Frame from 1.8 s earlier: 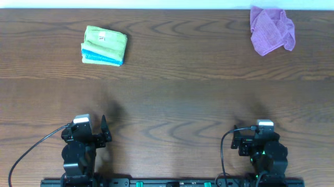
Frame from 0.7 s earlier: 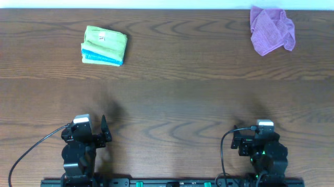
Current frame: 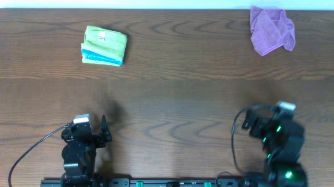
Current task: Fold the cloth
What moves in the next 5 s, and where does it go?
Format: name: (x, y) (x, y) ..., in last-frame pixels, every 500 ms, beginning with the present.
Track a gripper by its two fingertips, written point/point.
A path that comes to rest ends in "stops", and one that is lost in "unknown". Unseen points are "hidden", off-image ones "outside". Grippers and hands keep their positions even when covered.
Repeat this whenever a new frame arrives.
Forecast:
purple cloth: (269, 32) (269, 32) (269, 32) (269, 32) (269, 32) (268, 34) (254, 53) (215, 75) (173, 87) stops
robot's right gripper: (251, 105)/(278, 113) (274, 47)/(301, 58) (276, 27)/(300, 36) (268, 29)/(289, 37) (264, 32)/(278, 38) (266, 38)/(266, 38) (251, 38)/(251, 38) (185, 60)/(185, 60) (128, 119)/(142, 103) (129, 97)/(149, 86) (163, 88)/(181, 81)

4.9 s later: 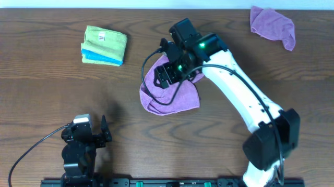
purple cloth: (171, 86) (171, 86) (171, 86) (171, 86) (171, 86) (177, 92) (183, 99) stops
robot's left gripper: (77, 119)/(104, 116) (77, 119)/(104, 116) (92, 120)/(113, 115) (94, 121)/(114, 115) (99, 121)/(116, 115) (106, 122)/(122, 117) (118, 131)/(131, 123) (131, 137)/(143, 129) (147, 125)/(166, 117) (155, 124)/(174, 118) (154, 125)/(173, 119)
robot's right gripper: (156, 84)/(174, 77) (186, 111)/(206, 108) (186, 111)/(205, 115) (186, 101)/(201, 106) (193, 102)/(195, 103) (200, 111)/(200, 111) (210, 124)/(210, 124) stops

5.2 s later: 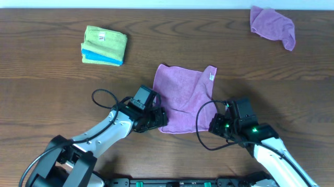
purple cloth: (184, 100) (184, 100) (184, 100) (183, 101) (180, 101) (179, 105) (178, 95) (177, 93) (176, 92) stops
robot's left gripper: (155, 124)/(168, 121) (157, 123)/(165, 121) (157, 124)/(166, 123) (152, 127)/(153, 127) (149, 127)/(149, 127) (149, 128)/(149, 128) (148, 107)/(148, 107) (148, 94)/(148, 94) (148, 89)/(149, 89) (149, 85)/(149, 85) (147, 80)/(148, 79)
robot's right gripper: (211, 124)/(211, 124) (211, 124)/(211, 124) (211, 124)/(211, 124) (209, 125)/(209, 125) (210, 126)/(210, 126) (212, 126)/(212, 126) (210, 104)/(210, 104) (206, 88)/(206, 88) (205, 87)/(205, 87) (205, 86)/(205, 86) (204, 84)/(204, 84)

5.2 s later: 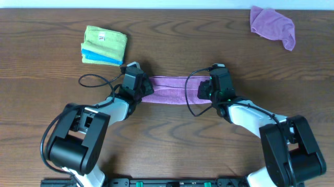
purple cloth: (175, 90) (173, 89) (172, 89) (172, 89) (172, 89) (173, 89) (174, 89) (175, 90) (172, 90) (165, 90) (160, 90)
robot's left gripper: (147, 82)/(148, 82) (133, 79)/(152, 73) (135, 78)/(149, 74) (144, 84)/(146, 83) (142, 89)/(145, 88) (142, 90)/(144, 89) (142, 92)/(143, 92) (148, 93)/(150, 92) (149, 93)/(150, 92) (148, 95)/(149, 95) (133, 86)/(134, 86)
robot's right gripper: (204, 84)/(205, 84) (203, 86)/(214, 87) (207, 88)/(220, 91) (205, 99)/(219, 106) (199, 99)/(213, 107) (197, 95)/(209, 103) (205, 95)/(205, 95) (207, 85)/(207, 85) (187, 83)/(187, 83) (173, 82)/(173, 82) (162, 83)/(162, 83)

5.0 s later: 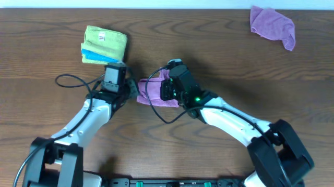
robot's left gripper: (132, 86)/(133, 86) (116, 83)/(117, 83) (114, 83)/(115, 83) (113, 83)/(114, 83) (113, 83)/(114, 82) (112, 82)/(114, 81) (112, 81)/(114, 80) (103, 82)/(121, 72) (111, 82)/(130, 71) (122, 98)/(138, 86) (128, 111)/(141, 98)
robot's right gripper: (161, 83)/(161, 83) (145, 88)/(145, 88) (141, 93)/(141, 93) (128, 94)/(139, 90) (141, 87)/(154, 83) (143, 87)/(155, 84) (131, 96)/(142, 92) (129, 91)/(150, 85) (148, 83)/(170, 73) (205, 116)/(229, 104) (212, 133)/(236, 119)

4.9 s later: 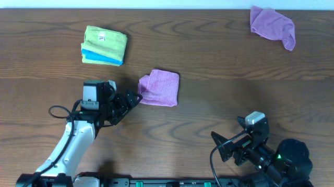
purple cloth: (159, 88) (159, 88) (159, 88) (160, 87) (162, 86) (163, 76) (148, 42) (123, 33) (115, 36) (112, 40) (108, 38)
robot's left gripper: (128, 110)/(142, 97) (130, 111)/(141, 97) (138, 104)/(149, 91) (149, 98)/(158, 87) (152, 94)/(153, 93) (156, 80)/(156, 80) (143, 38)/(143, 38) (114, 29)/(114, 29) (108, 34)/(109, 33) (99, 43)/(99, 43) (94, 41)/(95, 40)

